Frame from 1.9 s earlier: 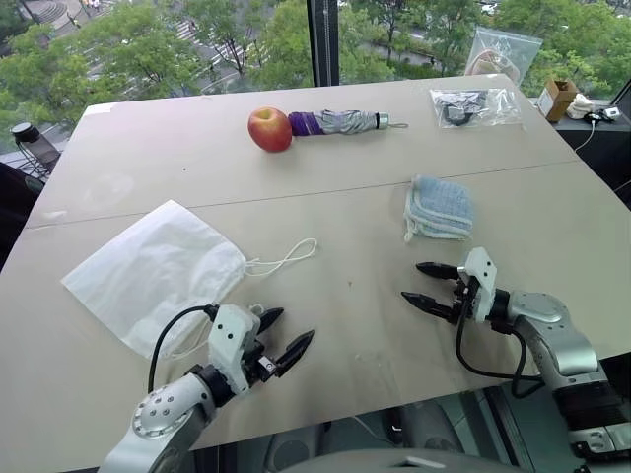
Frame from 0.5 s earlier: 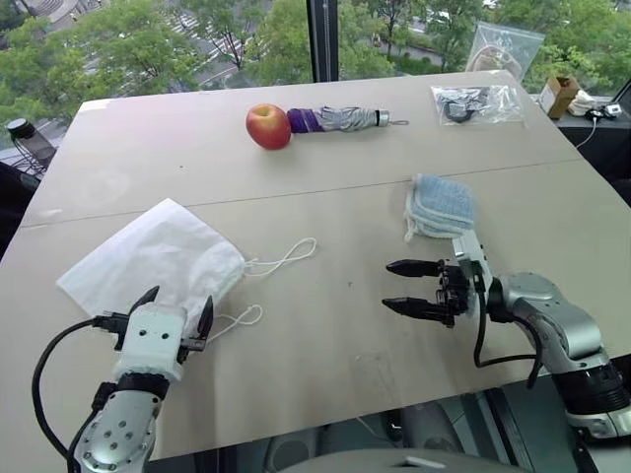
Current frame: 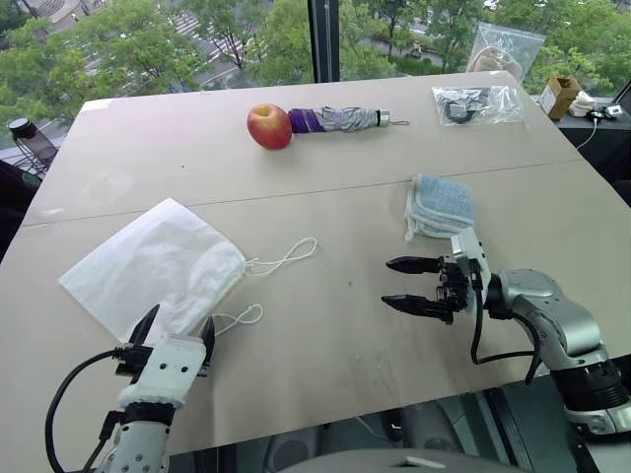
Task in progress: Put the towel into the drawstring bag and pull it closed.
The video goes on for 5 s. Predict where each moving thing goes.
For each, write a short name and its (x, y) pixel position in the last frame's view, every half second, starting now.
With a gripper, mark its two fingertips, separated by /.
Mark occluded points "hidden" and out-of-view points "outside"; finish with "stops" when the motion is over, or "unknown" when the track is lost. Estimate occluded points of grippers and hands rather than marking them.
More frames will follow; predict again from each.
white drawstring bag: (154, 275) (151, 273) (142, 266) (140, 256) (137, 245) (141, 230) (174, 218) (208, 207) (235, 202) (262, 205) (276, 205)
light blue towel: (439, 208) (439, 208) (439, 208) (439, 208) (439, 208) (439, 208) (432, 208) (425, 208) (410, 204) (361, 200) (336, 243)
left gripper: (159, 304)/(211, 315) (162, 297)/(212, 305) (135, 293)/(190, 300) (138, 282)/(176, 288) (141, 272)/(162, 276) (143, 253)/(151, 258) (176, 232)/(183, 236) (208, 211)/(215, 213) (237, 198)/(244, 200) (272, 203)/(279, 205) (299, 205)/(303, 208)
right gripper: (385, 264)/(381, 298) (385, 264)/(382, 298) (385, 263)/(380, 297) (385, 260)/(378, 293) (384, 257)/(376, 290) (387, 242)/(375, 274) (401, 229)/(391, 250) (414, 216)/(408, 226) (411, 203)/(408, 207) (362, 196)/(359, 200) (335, 245)/(332, 248)

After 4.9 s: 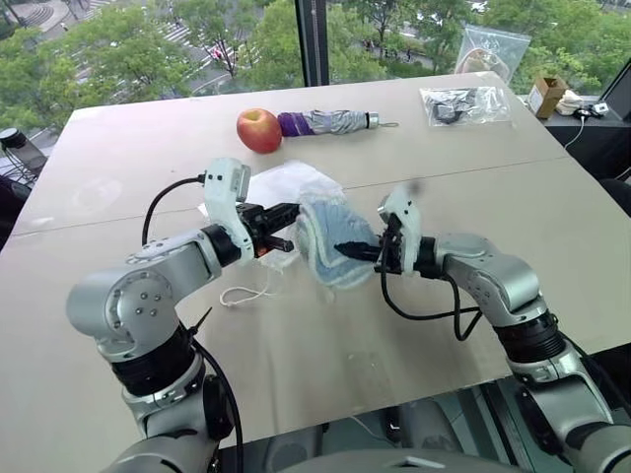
white drawstring bag: (276, 209) (278, 191) (258, 168) (242, 154) (246, 164) (250, 171) (269, 194) (301, 188) (307, 192) (298, 197) (299, 198)
light blue towel: (336, 241) (334, 248) (328, 232) (329, 207) (334, 212) (332, 233) (339, 239) (352, 225) (351, 222) (340, 221) (333, 212)
left gripper: (297, 204)/(301, 207) (310, 207)/(313, 210) (325, 218)/(329, 222) (343, 233)/(347, 236) (343, 229)/(347, 232) (336, 217)/(340, 220) (329, 215)/(332, 218) (344, 223)/(347, 226) (346, 217)/(349, 220) (334, 201)/(337, 205) (321, 185)/(324, 188)
right gripper: (336, 244)/(333, 247) (332, 248)/(329, 251) (329, 234)/(326, 238) (332, 210)/(329, 215) (336, 201)/(331, 211) (333, 207)/(326, 223) (330, 211)/(327, 217) (349, 212)/(347, 218) (349, 209)/(347, 217) (353, 212)/(347, 223) (374, 215)/(363, 232)

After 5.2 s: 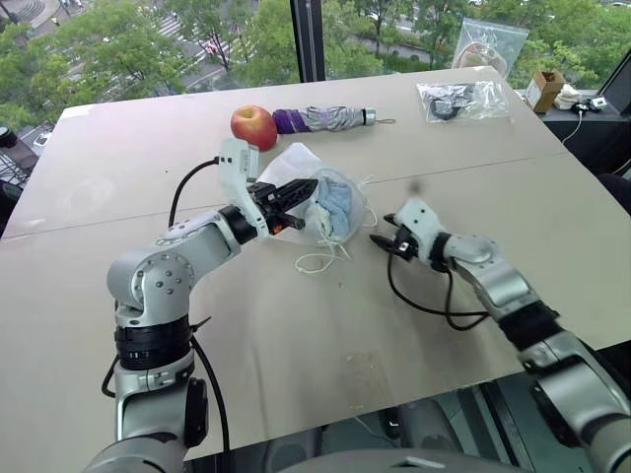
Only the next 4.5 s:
white drawstring bag: (299, 198) (302, 197) (297, 197) (299, 198) (299, 198) (298, 198) (298, 198) (320, 185) (347, 169) (350, 176)
light blue towel: (330, 209) (332, 207) (330, 209) (332, 210) (332, 210) (332, 210) (332, 210) (331, 206) (348, 196) (349, 183)
left gripper: (315, 178)/(318, 181) (311, 181)/(314, 184) (286, 127)/(292, 133) (305, 261)/(321, 274) (319, 254)/(335, 266) (339, 254)/(353, 265) (361, 253)/(373, 262) (272, 245)/(278, 246) (153, 247)/(158, 247) (238, 225)/(261, 230)
right gripper: (383, 217)/(369, 236) (391, 188)/(387, 194) (402, 181)/(398, 185) (397, 184)/(393, 188) (395, 183)/(391, 187) (394, 185)/(390, 189) (392, 186)/(388, 190) (431, 169)/(427, 173) (489, 201)/(485, 205) (395, 207)/(377, 226)

